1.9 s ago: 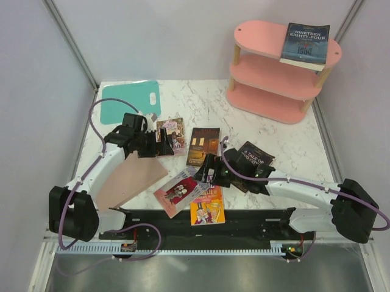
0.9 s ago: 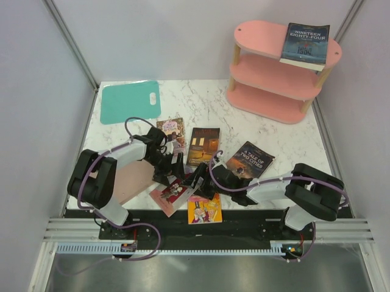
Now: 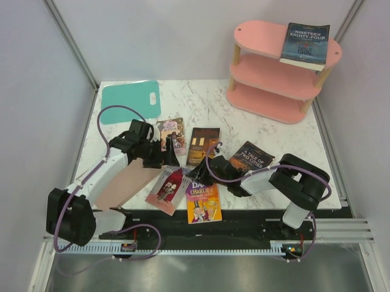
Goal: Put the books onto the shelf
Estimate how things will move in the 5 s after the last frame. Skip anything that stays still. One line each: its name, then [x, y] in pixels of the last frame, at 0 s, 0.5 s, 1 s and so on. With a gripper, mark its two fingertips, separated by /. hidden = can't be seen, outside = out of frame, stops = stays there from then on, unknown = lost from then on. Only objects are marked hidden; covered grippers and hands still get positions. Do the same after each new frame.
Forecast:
pink book with red curtain cover: [170, 190] [169, 190] [188, 162] [199, 154] [199, 152] [206, 139] [213, 124] [222, 126] [229, 128] [230, 129] [236, 117]
robot's left gripper: [161, 167]/[178, 165] [159, 166]/[176, 164] [166, 157]/[180, 159] [178, 151]/[185, 155] [189, 153]/[191, 155] [197, 141]/[197, 141] [205, 129]/[205, 129] [216, 129]/[216, 129] [219, 133]/[219, 133] [221, 131]/[221, 131] [202, 140]/[209, 141]
robot's right gripper: [187, 175]/[191, 178] [189, 175]/[189, 175] [209, 133]/[209, 133] [213, 137]/[213, 137] [214, 134]/[214, 134] [221, 138]/[227, 139] [229, 161]/[238, 161] [227, 158]/[236, 158] [227, 153]/[235, 153] [229, 152]/[229, 152] [233, 139]/[233, 139]

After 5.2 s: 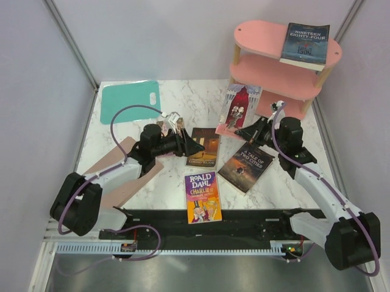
pink book with red curtain cover: [239, 111] [254, 94] [266, 90] [273, 87] [276, 78] [277, 74] [279, 74] [282, 76] [285, 78] stops
robot's left gripper: [197, 147]/[204, 148] [192, 170]/[199, 171] [193, 172]/[200, 173] [195, 172]/[201, 174] [195, 174]/[202, 176] [196, 176]/[202, 178] stops
robot's right gripper: [237, 132]/[237, 132] [252, 116]/[252, 116] [261, 108]/[261, 108] [269, 102]/[269, 103] [273, 92]/[273, 93] [278, 89]/[278, 89] [278, 89]/[278, 90] [283, 86]/[284, 91] [285, 93]/[287, 99] [285, 91]/[289, 100] [285, 88]/[290, 99]

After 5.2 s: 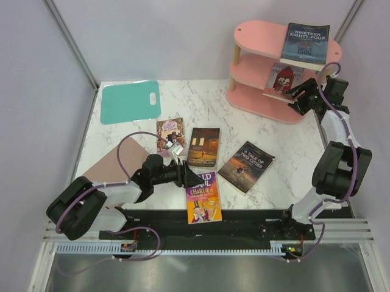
A Tale of Two Cities book: [246, 167] [246, 167] [246, 167] [246, 167] [249, 168] [249, 167] [245, 164] [240, 162] [239, 156] [240, 148] [241, 140]
robot's left gripper: [198, 178]/[204, 180] [199, 177]/[205, 180] [211, 166]/[219, 169] [220, 167]/[229, 170] [225, 170]/[230, 172] [227, 175]/[232, 177] [227, 176]/[232, 177] [221, 175]/[231, 178] [208, 160]/[219, 162] [222, 159]/[228, 159] [235, 159]/[235, 159]
robot's right gripper: [284, 93]/[289, 104] [289, 104]/[295, 116] [277, 152]/[283, 165] [265, 175]/[272, 187] [262, 174]/[267, 184] [262, 171]/[264, 175] [258, 164]/[261, 168] [254, 159]/[254, 159] [253, 152]/[253, 152] [254, 139]/[254, 139] [255, 134]/[255, 134]

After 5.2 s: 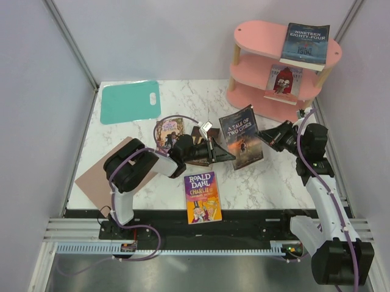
A Tale of Two Cities book: [241, 137] [242, 144] [242, 143] [242, 134] [245, 133] [249, 140] [250, 144] [250, 144] [250, 143] [250, 140] [248, 135]
robot's left gripper: [235, 157]/[235, 157] [230, 164]/[230, 164] [229, 153]/[229, 153] [225, 146]/[225, 146] [226, 143]/[225, 143] [228, 149]/[227, 149] [228, 150]/[227, 151] [237, 149]/[236, 151] [238, 152]/[238, 153] [237, 144]/[236, 145] [234, 139]/[234, 139]
robot's right gripper: [255, 134]/[255, 134] [254, 149]/[260, 154] [245, 155]/[253, 160] [244, 155]/[247, 156] [246, 152]/[247, 150] [249, 150]/[248, 148] [247, 148]/[247, 147] [247, 147]/[247, 147] [246, 149]/[250, 147] [248, 152]/[249, 147] [250, 153]/[248, 148]

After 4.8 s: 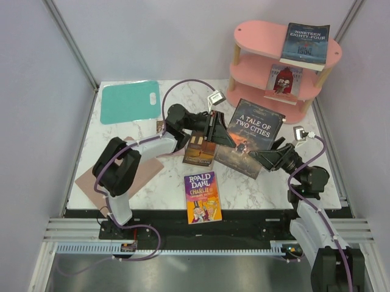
A Tale of Two Cities book: [250, 138] [245, 131] [241, 123] [243, 98] [264, 57] [295, 33] [310, 27] [311, 28] [305, 36] [300, 43] [302, 42]
robot's left gripper: [237, 144]/[236, 144] [232, 135]/[232, 136] [231, 134]/[232, 134] [200, 134]/[211, 136] [200, 171]/[211, 174] [208, 184]/[219, 190] stops
robot's right gripper: [249, 152]/[248, 147] [249, 149]/[249, 147] [249, 142]/[250, 142] [255, 109]/[257, 110] [267, 66]/[269, 68] [305, 45]/[305, 48] [321, 33]/[319, 37] [322, 35]/[320, 39] [316, 51]/[316, 55] [306, 57]/[307, 60] [309, 53]/[309, 56]

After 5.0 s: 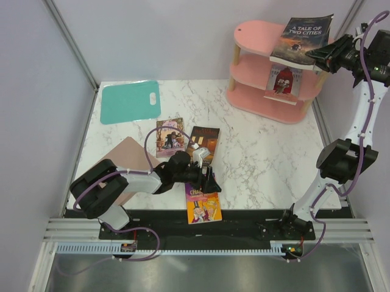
robot's left gripper: [211, 184]/[221, 189] [212, 184]/[222, 190] [212, 184]/[222, 190] [212, 184]/[222, 190] [212, 185]/[222, 191] [213, 185]/[223, 190] [213, 185]/[223, 190] [213, 185]/[223, 190] [213, 185]/[223, 190] [212, 184]/[222, 190] [195, 175]/[209, 177]
robot's right gripper: [308, 54]/[308, 57] [313, 53]/[314, 56] [318, 39]/[320, 55] [328, 43]/[331, 60] [334, 49]/[337, 59] [320, 57]/[320, 57] [313, 69]/[313, 69] [318, 66]/[318, 66] [319, 66]/[319, 66] [310, 77]/[310, 77] [259, 140]/[260, 140]

